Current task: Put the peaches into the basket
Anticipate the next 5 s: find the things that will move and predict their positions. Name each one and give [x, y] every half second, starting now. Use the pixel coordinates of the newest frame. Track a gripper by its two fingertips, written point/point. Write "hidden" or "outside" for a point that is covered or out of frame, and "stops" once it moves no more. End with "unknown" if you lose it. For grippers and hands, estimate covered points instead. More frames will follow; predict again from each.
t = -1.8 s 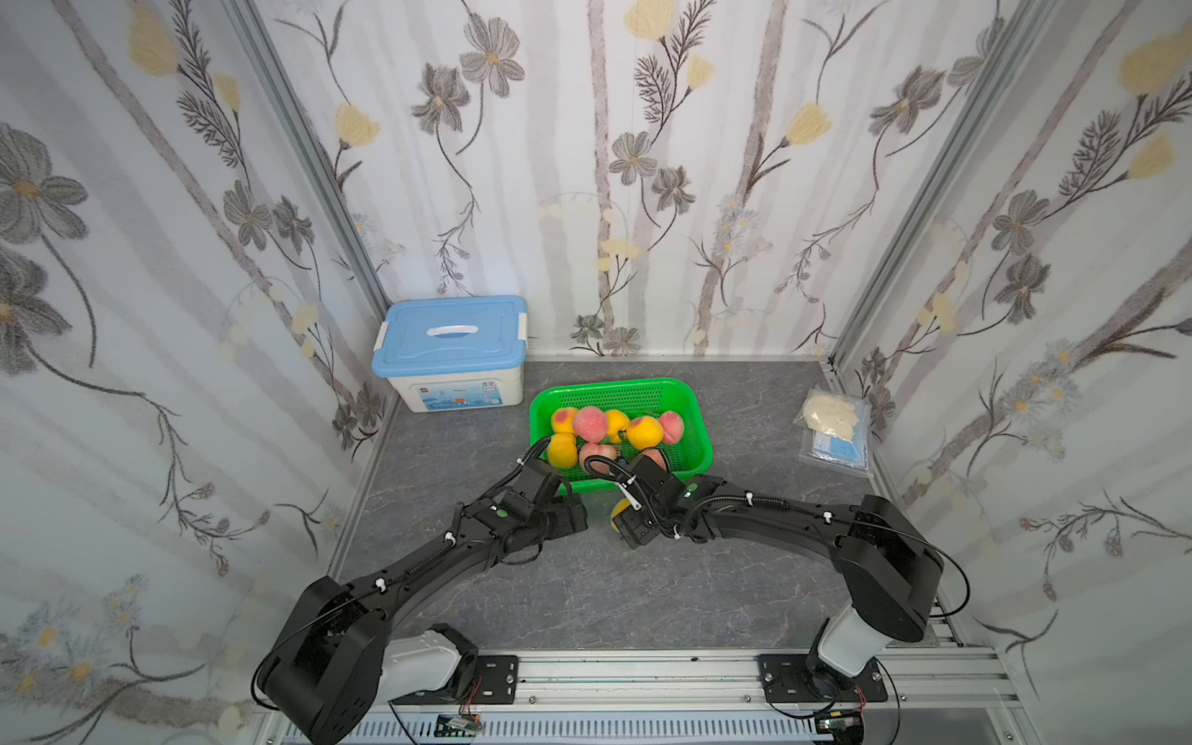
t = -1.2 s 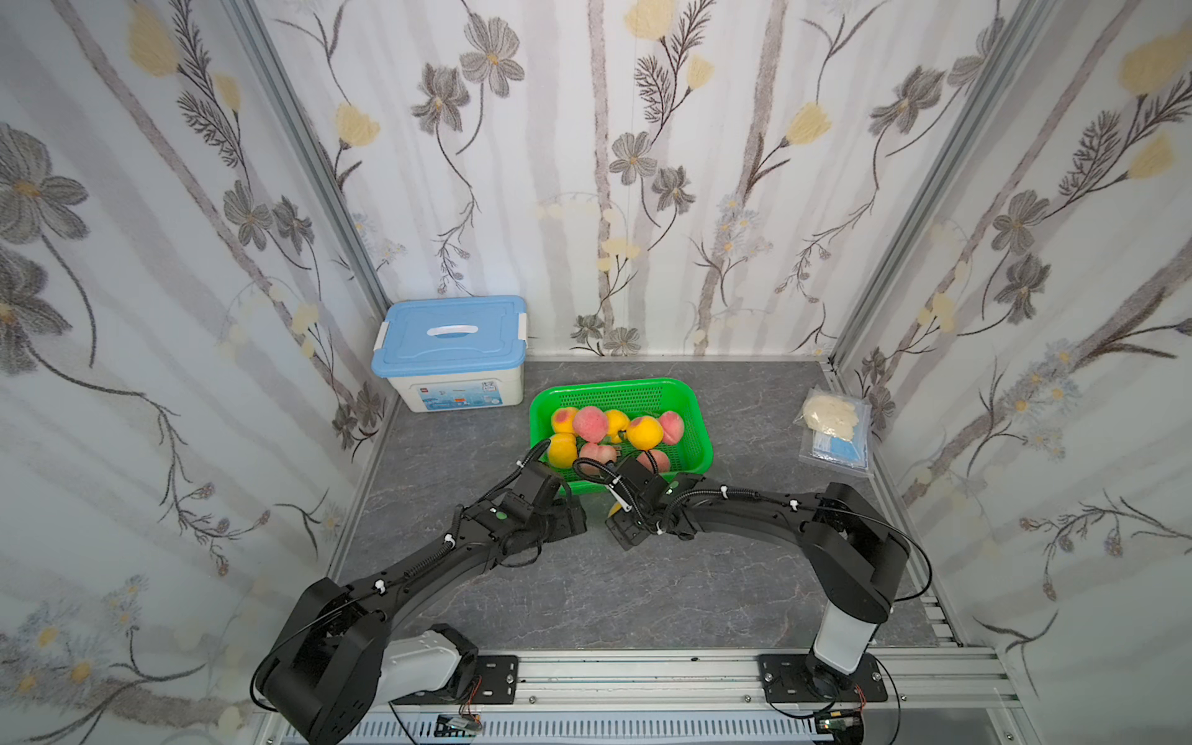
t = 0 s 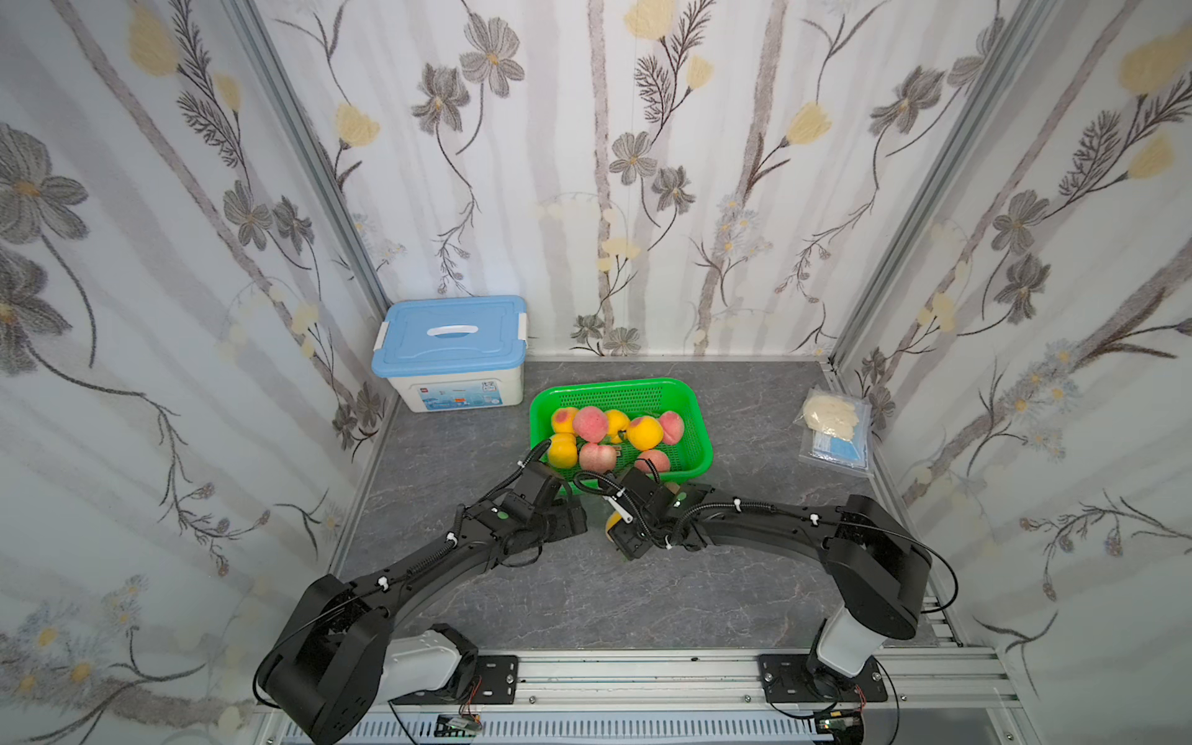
yellow peach: [624, 523] [622, 523] [631, 518] [635, 508] [643, 495] [649, 483] [660, 457] [669, 440] [673, 440] stops
right gripper: [618, 540]/[631, 510] [618, 540]/[631, 510] [629, 536]/[641, 505] [635, 529]/[646, 497] [644, 518]/[653, 486] [650, 505]/[659, 474] [660, 481]/[669, 449] [663, 460]/[676, 430] [665, 458]/[680, 429] stops

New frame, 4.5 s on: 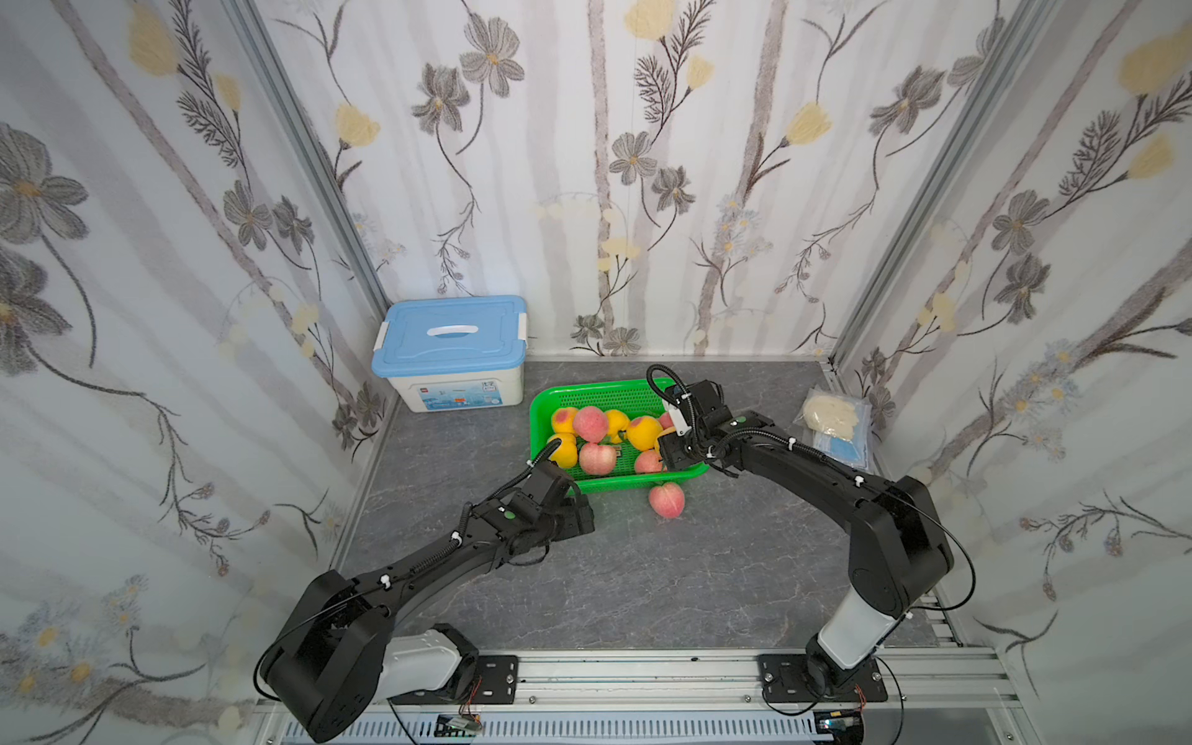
left gripper: [587, 501]/[592, 529] [587, 501]/[592, 529] [587, 501]/[592, 529] [587, 501]/[592, 529] [587, 501]/[593, 529] [589, 501]/[594, 529] [610, 495]/[615, 523] [642, 491]/[646, 519] [695, 488]/[697, 516] stops
right gripper: [669, 460]/[683, 432] [669, 462]/[685, 434] [669, 461]/[686, 431] [670, 460]/[687, 428] [675, 465]/[691, 433] [689, 481]/[704, 453] [710, 516]/[717, 488] [725, 542]/[727, 514] stops

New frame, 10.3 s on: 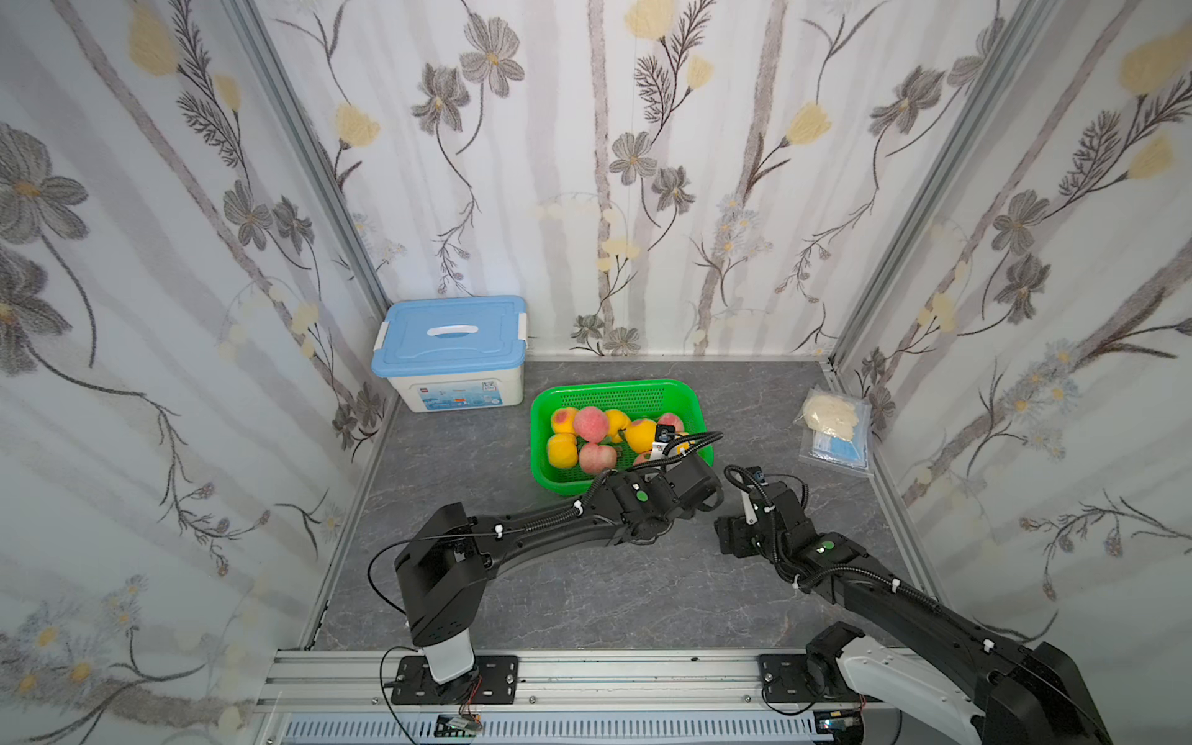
left gripper: [674, 490]/[676, 516] [654, 464]/[658, 490] [639, 451]/[643, 477] [635, 447]/[641, 473] [635, 445]/[641, 475] [635, 441]/[641, 473] [615, 441]/[626, 469] [550, 460]/[570, 483] [495, 475]/[522, 494] [477, 467]/[508, 482] [461, 471]/[496, 483]
right gripper: [723, 549]/[724, 520] [723, 549]/[724, 520] [723, 549]/[724, 520] [723, 549]/[724, 520] [723, 549]/[724, 520] [723, 549]/[724, 520] [723, 549]/[724, 520] [722, 541]/[721, 511] [721, 529]/[719, 499] [736, 497]/[737, 467] [748, 494]/[750, 467]

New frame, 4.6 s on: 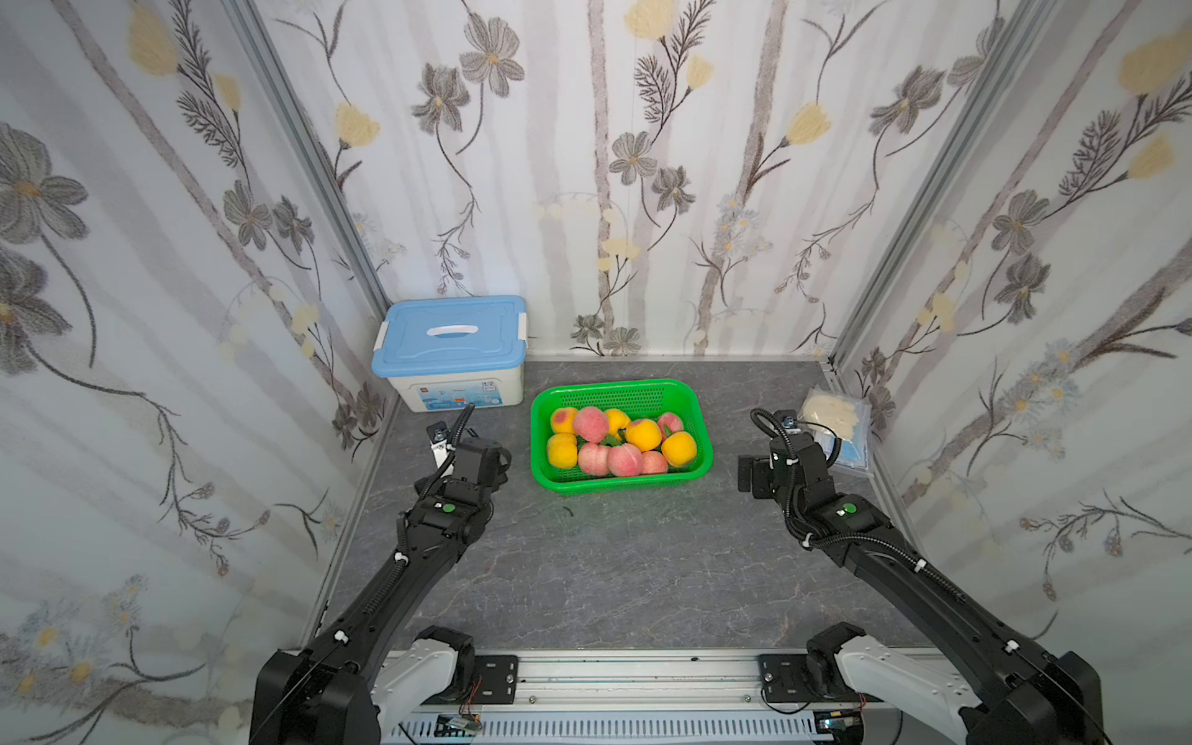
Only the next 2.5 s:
left gripper: [473, 466]/[505, 479] [458, 473]/[494, 484] [449, 479]/[487, 489] [457, 479]/[495, 485] [464, 479]/[501, 483] [467, 480]/[504, 484]

